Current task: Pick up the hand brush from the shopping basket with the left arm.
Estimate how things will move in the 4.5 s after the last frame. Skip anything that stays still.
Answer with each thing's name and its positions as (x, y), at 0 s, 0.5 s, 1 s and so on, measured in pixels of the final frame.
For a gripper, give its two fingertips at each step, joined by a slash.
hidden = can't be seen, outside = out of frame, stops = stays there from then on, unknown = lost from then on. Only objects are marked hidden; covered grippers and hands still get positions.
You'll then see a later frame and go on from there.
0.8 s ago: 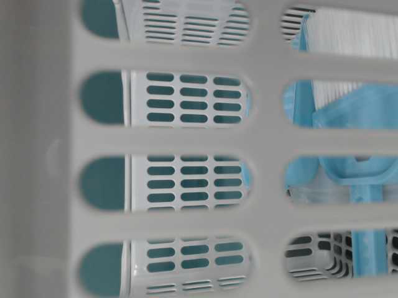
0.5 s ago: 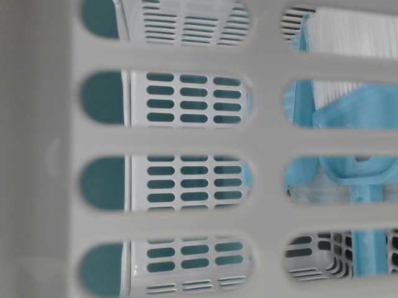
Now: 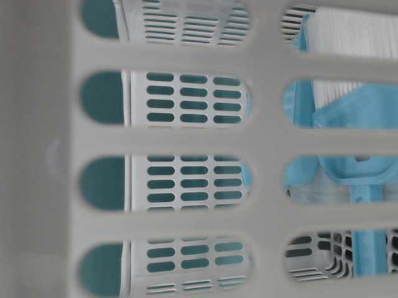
blue hand brush: (364, 132) (364, 132) (364, 132) (364, 129) (363, 128) (322, 120) hidden hidden hidden hidden
black robot gripper: outside outside (353, 257)/(356, 297) (388, 240)/(389, 288) (397, 236)/(397, 269) (366, 237)/(363, 256) outside outside outside outside

